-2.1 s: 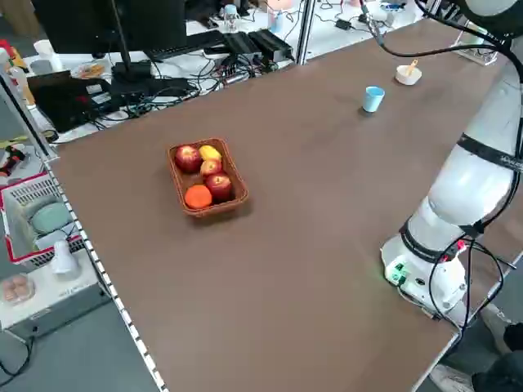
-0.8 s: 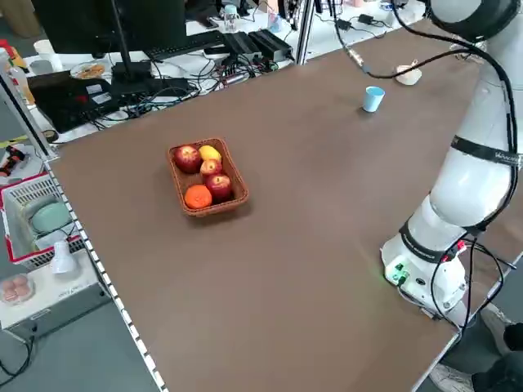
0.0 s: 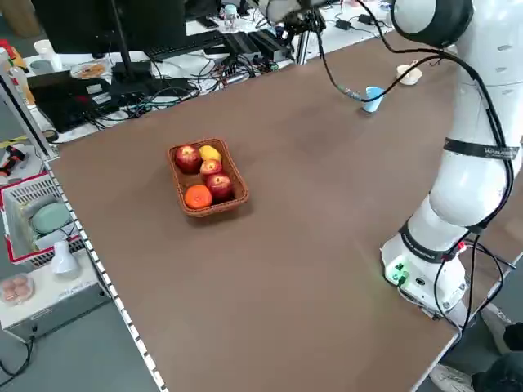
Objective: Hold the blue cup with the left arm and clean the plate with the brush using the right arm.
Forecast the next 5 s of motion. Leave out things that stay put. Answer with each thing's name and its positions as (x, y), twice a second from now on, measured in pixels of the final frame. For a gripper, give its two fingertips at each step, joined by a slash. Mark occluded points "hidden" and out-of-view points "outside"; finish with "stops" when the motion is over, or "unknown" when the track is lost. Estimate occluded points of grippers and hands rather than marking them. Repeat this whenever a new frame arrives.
left gripper: (293, 62)/(309, 42) (316, 76)/(312, 57) (332, 84)/(320, 66) (345, 91)/(331, 75) (354, 94)/(339, 79) (363, 97)/(346, 82) (371, 100)/(354, 85) (377, 101)/(359, 87) (381, 103)/(364, 89) stops
right gripper: outside (437, 39)/(424, 29) (434, 45)/(421, 34) (430, 52)/(416, 41) (427, 56)/(413, 45) (425, 59)/(411, 49) (422, 63)/(408, 52) (421, 65)/(407, 54) stops

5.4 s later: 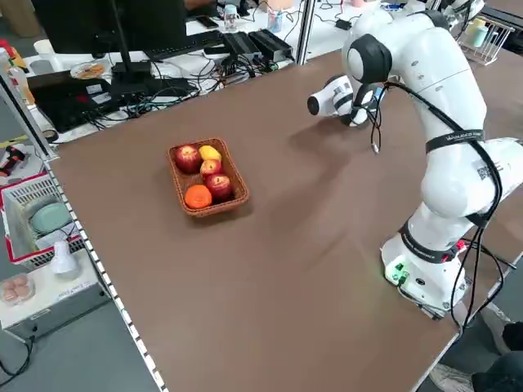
right gripper: (419, 68)/(408, 58) (419, 67)/(408, 59) (418, 67)/(409, 59) (418, 66)/(409, 60) (417, 65)/(411, 61) (416, 65)/(412, 61) (416, 65)/(412, 61) (416, 64)/(412, 60) (416, 62)/(412, 59) (416, 60)/(412, 57) (415, 54)/(411, 51)

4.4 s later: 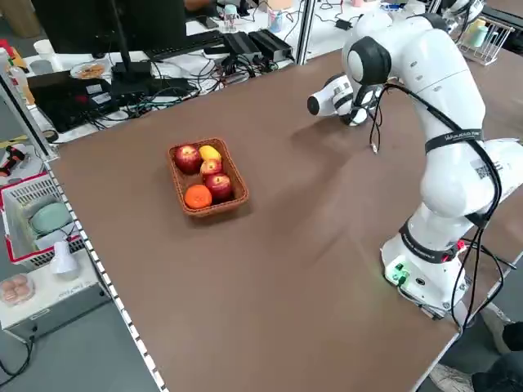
right gripper: (416, 61)/(412, 58) (415, 55)/(411, 52) (415, 49)/(411, 46) (414, 46)/(410, 42) (412, 46)/(408, 42) (409, 47)/(405, 43) (405, 48)/(401, 45) (401, 50)/(397, 47) (397, 52)/(393, 48) (394, 54)/(390, 50) (391, 56)/(387, 53)

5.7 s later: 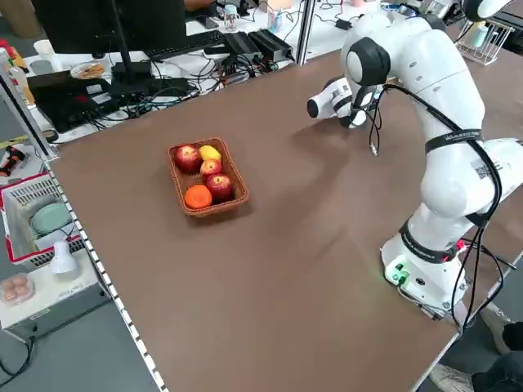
right gripper: (387, 60)/(383, 56) (385, 62)/(381, 59) (384, 66)/(380, 63) (383, 71)/(379, 67) (382, 74)/(378, 71) (381, 76)/(377, 72) stops

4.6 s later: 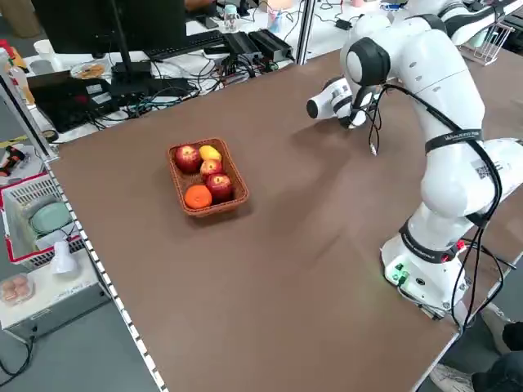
right gripper: (381, 79)/(377, 76) (381, 79)/(377, 75) (381, 77)/(377, 73) (381, 72)/(377, 69) (382, 68)/(378, 65) (385, 60)/(381, 56) (388, 52)/(384, 49) (391, 49)/(387, 46) (395, 46)/(390, 43) (398, 43)/(394, 40) (402, 44)/(398, 40)

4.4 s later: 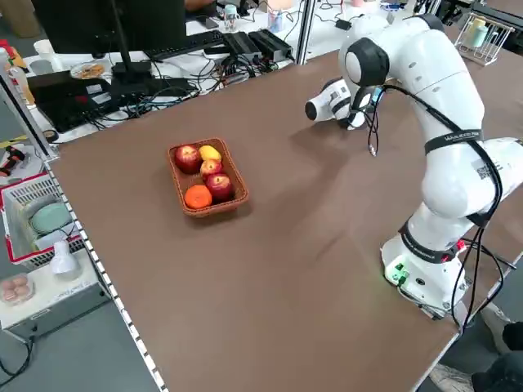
left gripper: (380, 104)/(366, 95) (379, 105)/(364, 94) (379, 106)/(362, 92) (377, 107)/(359, 91) (367, 105)/(350, 89) (345, 106)/(328, 88) (322, 107)/(307, 86) (302, 104)/(281, 82) (284, 94)/(253, 77) (266, 78)/(226, 68) (280, 68)/(230, 64)
right gripper: (397, 43)/(393, 40) (401, 44)/(397, 40) (405, 44)/(401, 41) (408, 44)/(404, 41) (411, 46)/(407, 43) (412, 49)/(408, 45) (413, 51)/(409, 48) (413, 54)/(409, 51) (412, 58)/(408, 55) (410, 62)/(406, 59) (411, 63)/(406, 60)

